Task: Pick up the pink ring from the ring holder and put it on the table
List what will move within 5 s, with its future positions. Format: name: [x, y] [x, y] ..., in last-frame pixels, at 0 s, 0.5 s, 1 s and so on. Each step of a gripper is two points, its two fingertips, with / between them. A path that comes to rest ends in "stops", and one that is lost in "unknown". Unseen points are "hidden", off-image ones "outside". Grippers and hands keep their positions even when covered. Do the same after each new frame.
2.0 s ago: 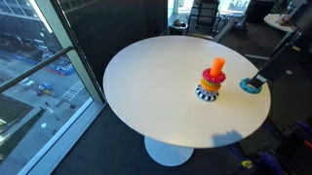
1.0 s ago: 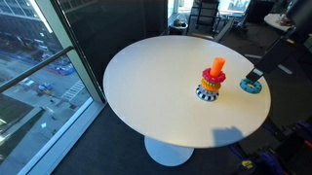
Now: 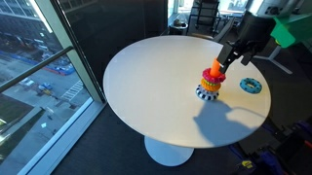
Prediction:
gripper: [244, 64]/[223, 72] [239, 72]/[219, 77] [237, 73]/[217, 79] [235, 75]/[216, 80] [230, 78]/[211, 82] [226, 79]/[208, 82] stops

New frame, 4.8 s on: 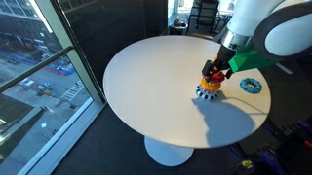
pink ring: [214, 75] [214, 75] [214, 75] [214, 70] [215, 62] [214, 52] [209, 54] [206, 67] [202, 83] [196, 93] [193, 104]
gripper: [227, 77]/[208, 81] [226, 79]/[208, 82] [225, 78]/[208, 81] [225, 74]/[208, 77] [227, 66]/[209, 69] [227, 57]/[208, 58] [222, 58]/[203, 60] [221, 69]/[203, 73] [216, 87]/[200, 93] [208, 94]/[193, 100] [207, 95]/[190, 101]

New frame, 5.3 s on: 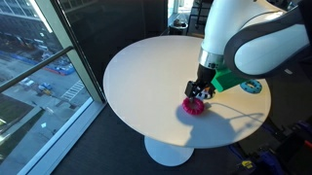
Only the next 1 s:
gripper: [210, 94]/[193, 101] [222, 84]/[203, 91] [238, 63]/[216, 69]

